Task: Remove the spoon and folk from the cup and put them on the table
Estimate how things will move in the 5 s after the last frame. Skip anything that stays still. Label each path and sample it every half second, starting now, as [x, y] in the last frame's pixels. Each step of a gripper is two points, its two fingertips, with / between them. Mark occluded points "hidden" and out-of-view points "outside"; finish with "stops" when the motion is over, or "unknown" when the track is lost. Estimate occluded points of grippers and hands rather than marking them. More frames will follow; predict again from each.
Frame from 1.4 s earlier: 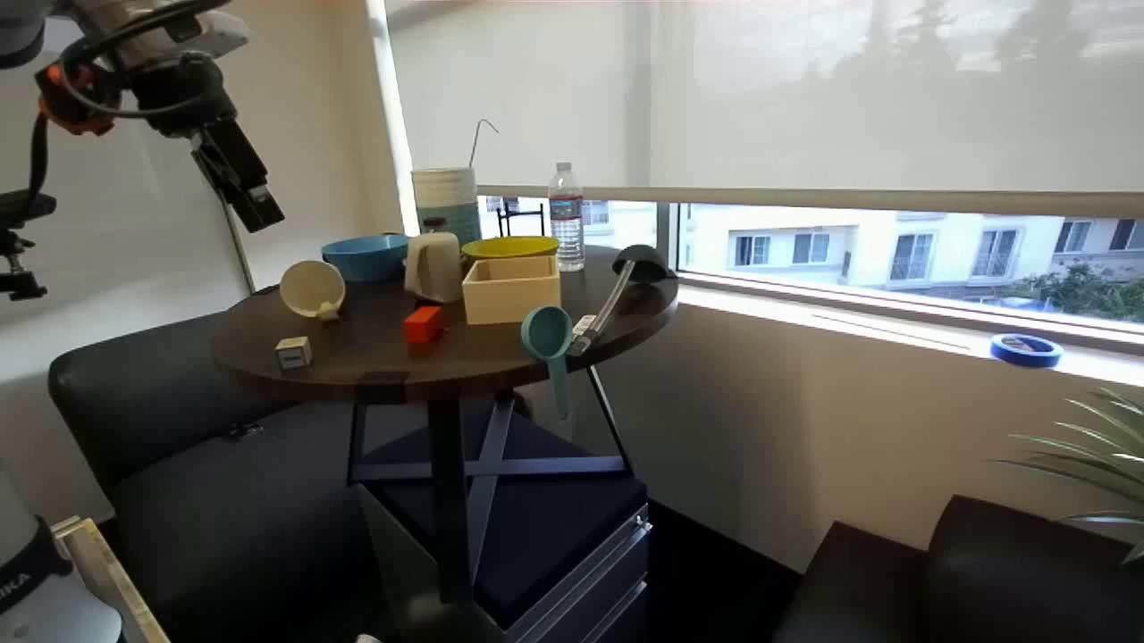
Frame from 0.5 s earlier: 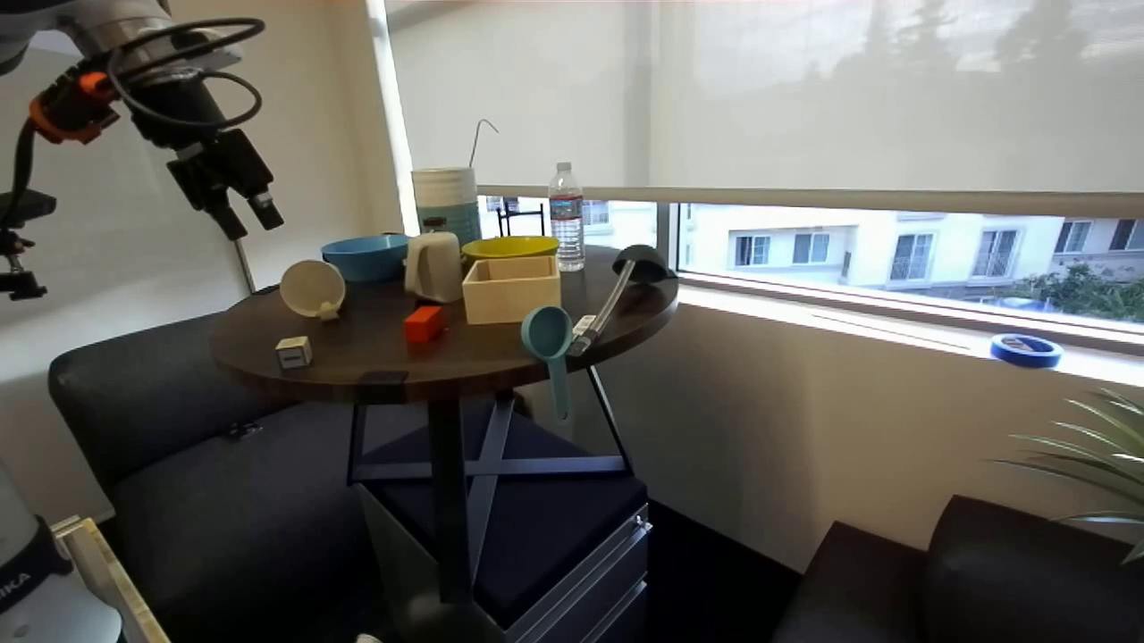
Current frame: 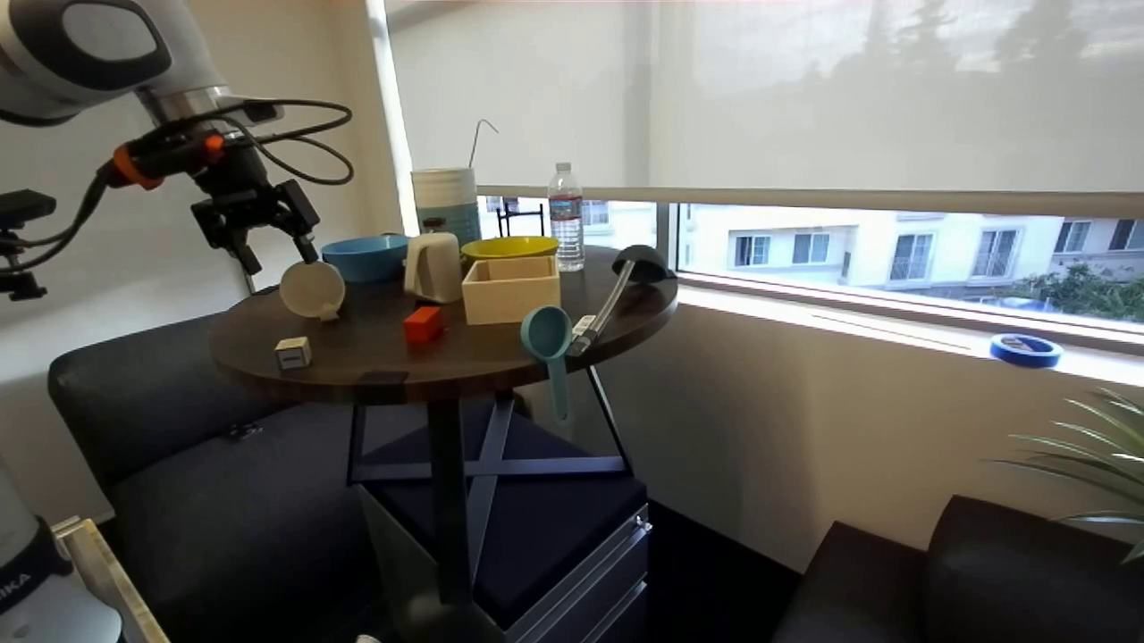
cream cup: [313, 289] [313, 289] [313, 289] [313, 289] [314, 289] [320, 289] [329, 288] [337, 288] [339, 288] [340, 288] [329, 286]
gripper: [311, 259]/[259, 270] [319, 268]/[265, 278] [349, 285]/[290, 295] [346, 295]/[286, 306] [353, 301]/[308, 311] [354, 305]/[318, 313] [349, 307]/[329, 311] [357, 303]/[319, 311] [352, 304]/[325, 311] [354, 303]/[327, 310] [342, 305]/[341, 306]

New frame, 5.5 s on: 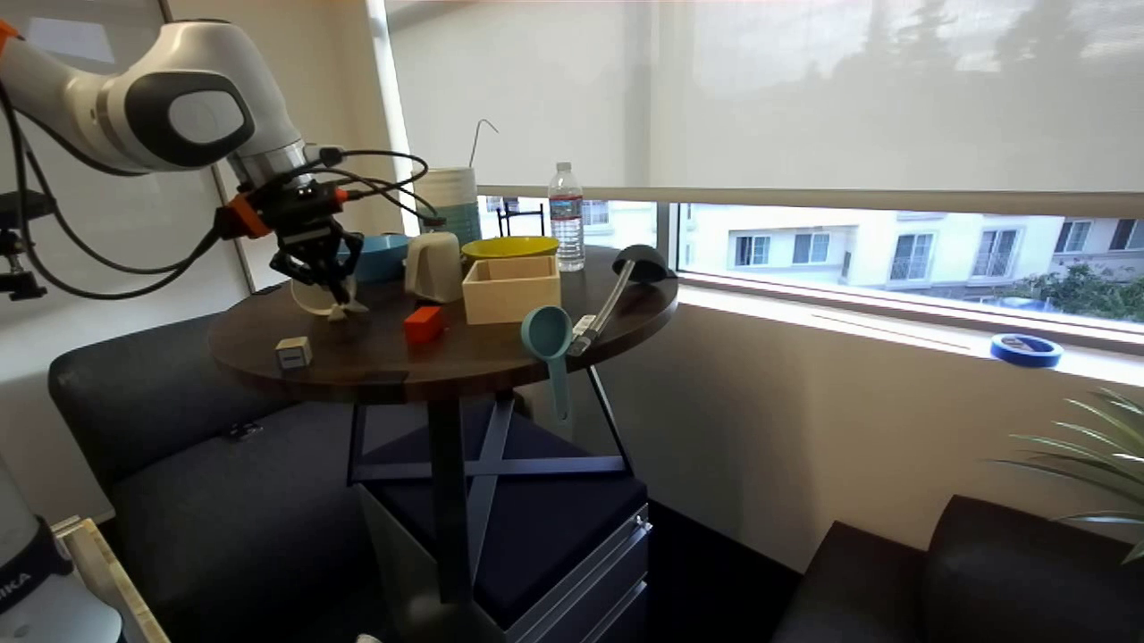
cream plastic spoon: [349, 304] [366, 289] [375, 297] [372, 308] [366, 328] stops
gripper: [346, 300]/[345, 300] [362, 285]/[361, 285] [372, 290]/[370, 291] [371, 305]/[370, 305] [369, 323]/[364, 324] [379, 323]/[347, 327] [352, 307]/[308, 298] [324, 315]/[292, 283] [322, 310]/[304, 265] [323, 316]/[309, 268] [331, 326]/[323, 278]

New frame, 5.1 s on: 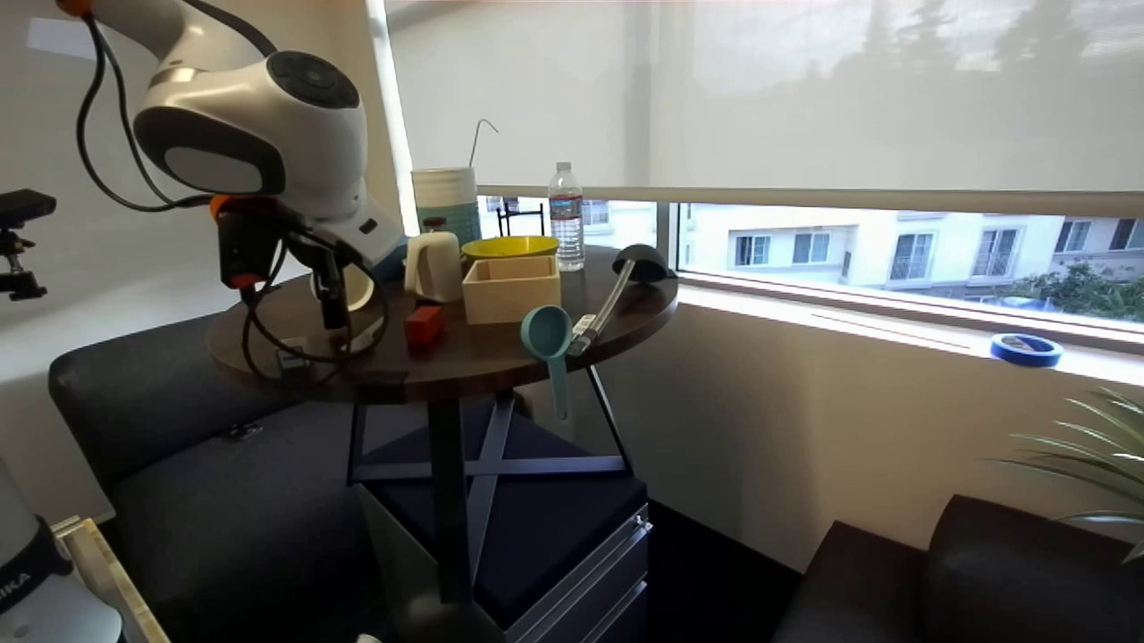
cream plastic fork: [340, 311] [340, 311] [340, 311] [337, 309] [322, 302] [307, 294] [302, 300] [300, 308] [322, 313] [339, 319] [347, 325]
gripper: [333, 327]/[325, 279] [334, 326]/[330, 302] [336, 319]/[336, 318] [336, 317]/[336, 315] [325, 304]/[325, 303] [304, 295]/[304, 293] [293, 303]/[293, 301] [298, 310]/[297, 307] [320, 316]/[320, 314] [334, 324]/[334, 323] [331, 334]/[333, 325]

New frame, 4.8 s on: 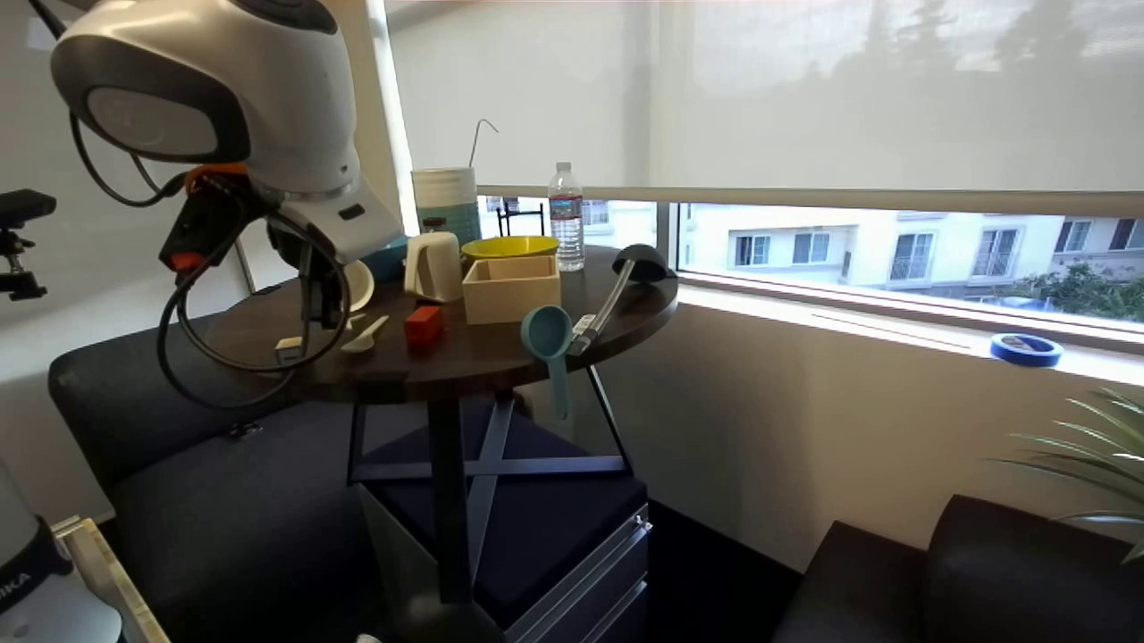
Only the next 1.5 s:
gripper: [333, 328]/[333, 326] [328, 340]/[333, 313] [305, 297]/[300, 258] [275, 240]/[247, 219]

